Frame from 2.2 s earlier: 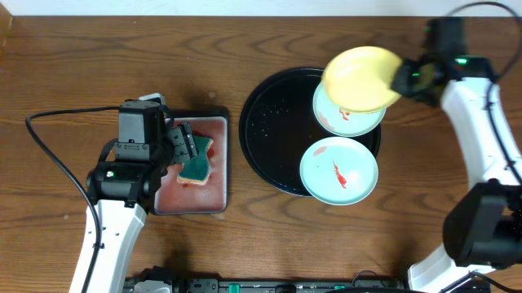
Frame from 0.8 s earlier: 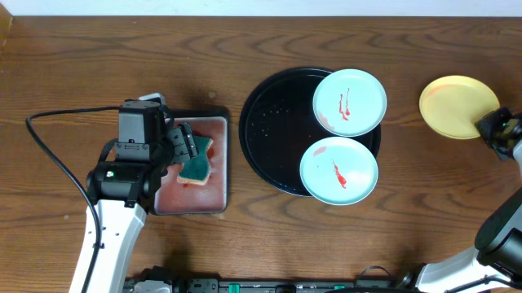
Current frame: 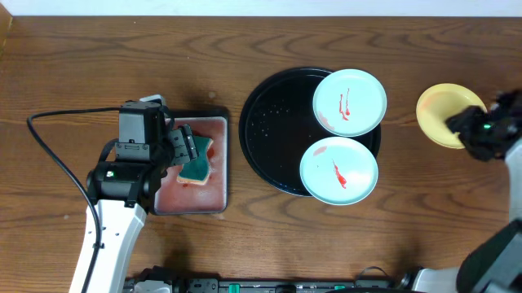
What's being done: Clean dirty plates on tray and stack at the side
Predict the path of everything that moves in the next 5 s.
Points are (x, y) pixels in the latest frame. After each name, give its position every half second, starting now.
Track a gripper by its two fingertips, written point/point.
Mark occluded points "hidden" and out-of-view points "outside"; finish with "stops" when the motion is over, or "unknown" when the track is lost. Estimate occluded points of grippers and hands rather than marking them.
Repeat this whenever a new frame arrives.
mint green plate: (338, 171) (338, 171) (338, 171) (333, 169) (333, 169) (331, 167) (323, 161) (306, 148) (294, 142) stops
robot's left gripper: (156, 141)/(189, 134) (156, 144)/(189, 137) (156, 146)/(189, 139) (156, 147)/(189, 140) (156, 147)/(189, 140) (156, 147)/(189, 140) (156, 147)/(189, 140) (156, 149)/(189, 142) (167, 156)/(199, 150) (173, 163)/(200, 158) (183, 159)/(204, 157)
robot's right gripper: (441, 121)/(455, 136) (377, 143)/(394, 152) (365, 171)/(378, 176) (371, 173)/(372, 174) (365, 173)/(378, 179) (363, 172)/(373, 176) (357, 167)/(357, 167) (337, 149)/(337, 149) (315, 147)/(329, 154) (327, 134)/(345, 140) (335, 138)/(354, 143)

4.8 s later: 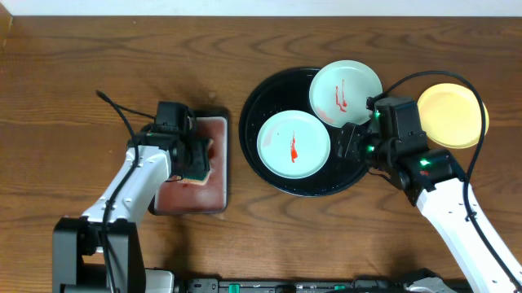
green and yellow sponge: (195, 160) (195, 160) (195, 160) (195, 160) (194, 153) (193, 155) (194, 154) (194, 155) (232, 146) (272, 136) (292, 132)
robot's left gripper: (178, 165)/(203, 162) (189, 157)/(210, 157) (184, 158)/(207, 158) (195, 159)/(197, 159) (191, 150)/(194, 150) (190, 151)/(192, 151) (190, 151)/(192, 151) (190, 151)/(192, 151) (217, 127)/(220, 127) (290, 131)/(293, 131) (297, 130)/(299, 130)
robot's right gripper: (334, 136)/(353, 141) (336, 139)/(355, 144) (336, 141)/(355, 146) (336, 143)/(356, 148) (336, 143)/(356, 149) (336, 144)/(357, 150) (336, 144)/(357, 150) (336, 144)/(357, 150) (340, 150)/(361, 156) (338, 153)/(357, 158) (340, 147)/(355, 151)

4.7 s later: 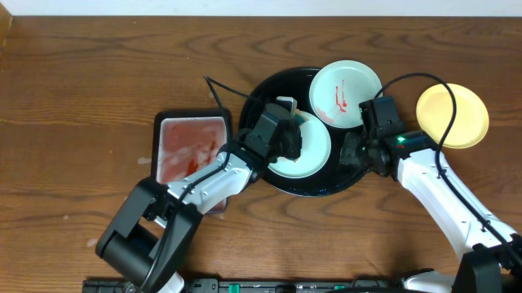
green and yellow sponge: (291, 132) (292, 133) (293, 142) (295, 148) (280, 133) (278, 136) (285, 137) (294, 137) (298, 136) (299, 135) (298, 131)
robot's left gripper: (296, 132)/(298, 132) (298, 130)/(300, 130) (298, 136)/(300, 136) (300, 147)/(302, 147) (287, 128)/(289, 128) (282, 135)/(284, 135) (281, 143)/(283, 144) (296, 137)/(298, 138) (287, 121)/(289, 121) (279, 130)/(281, 131) (307, 124)/(309, 125)
robot's right gripper: (343, 151)/(360, 156) (333, 145)/(347, 149) (326, 149)/(326, 149) (324, 149)/(324, 149) (323, 151)/(323, 151) stops

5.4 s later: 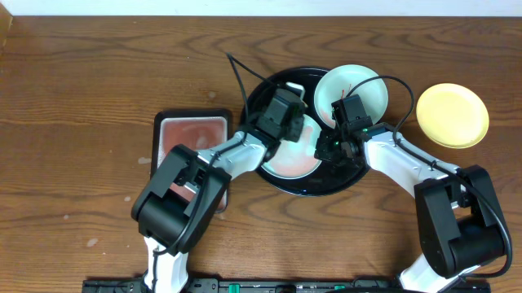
mint green plate: (290, 145) (289, 146) (291, 147) (294, 147) (305, 141) (320, 130) (320, 129) (319, 122) (318, 116) stops
green and yellow sponge: (291, 120) (275, 133) (244, 132) (211, 131) (186, 132) (187, 140) (189, 149) (197, 155) (201, 158) stops
robot's left gripper: (289, 113)/(291, 113) (275, 127)/(277, 128) (278, 137)/(280, 137) (223, 111)/(226, 112) (184, 124)/(187, 124) (187, 134)/(189, 134) (178, 151)/(200, 150) (171, 141)/(200, 140) (165, 129)/(197, 129) (158, 129)/(190, 127) (149, 129)/(180, 126)
robot's right gripper: (321, 155)/(321, 155) (321, 155)/(321, 155) (321, 155)/(321, 155) (322, 156)/(322, 156) (338, 147)/(338, 147) (355, 128)/(355, 128) (353, 126)/(353, 126) (347, 119)/(347, 119) (347, 111)/(347, 111) (337, 108)/(337, 108) (331, 109)/(331, 109)

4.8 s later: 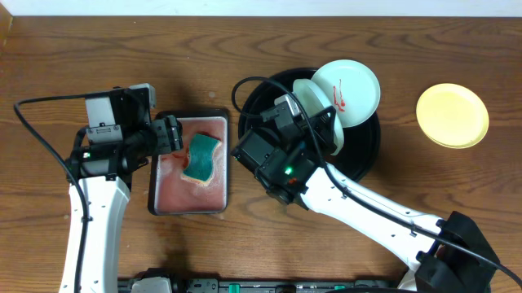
yellow plate: (453, 116) (453, 116) (453, 116) (453, 116) (453, 116) (453, 116) (453, 114) (452, 116) (451, 123) (453, 127) (455, 127)
mint green plate: (317, 116) (319, 116) (312, 122) (324, 117) (369, 111) (461, 109) (462, 107) (457, 108) (451, 117) (453, 126) (455, 126)
robot's left gripper: (148, 129)/(180, 126) (149, 129)/(180, 126) (149, 130)/(180, 126) (152, 133)/(183, 129) (178, 132)/(208, 134) (181, 132)/(212, 135) stops
robot's right gripper: (331, 110)/(331, 110) (331, 108)/(331, 108) (327, 111)/(327, 111) (341, 122)/(341, 122) (404, 112)/(404, 112) (498, 130)/(498, 130) (495, 129)/(495, 129) (473, 136)/(473, 136) (458, 139)/(465, 154) (507, 115)/(510, 120) (398, 87)/(414, 97)

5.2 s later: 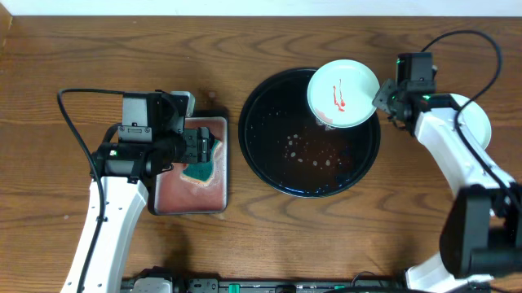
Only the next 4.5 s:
mint green plate: (343, 94) (343, 94) (343, 88) (329, 95) (304, 116) (306, 129) stops
green and yellow sponge: (201, 161) (201, 161) (201, 161) (201, 161) (201, 161) (201, 161) (201, 161) (201, 162) (195, 161) (191, 161)
robot's left gripper: (181, 135)/(212, 138) (181, 136)/(212, 139) (181, 136)/(212, 139) (181, 136)/(212, 139) (181, 138)/(212, 141) (182, 140)/(213, 142) (188, 150)/(210, 151) (189, 161)/(215, 162) (193, 162)/(196, 162) (189, 165)/(191, 165)
robot's right gripper: (383, 93)/(399, 102) (374, 88)/(389, 97) (376, 97)/(376, 97) (366, 105)/(366, 105) (339, 124)/(339, 124) (332, 134)/(347, 140) (350, 113)/(375, 121) (359, 110)/(385, 117) (360, 114)/(385, 121) (360, 115)/(385, 122)

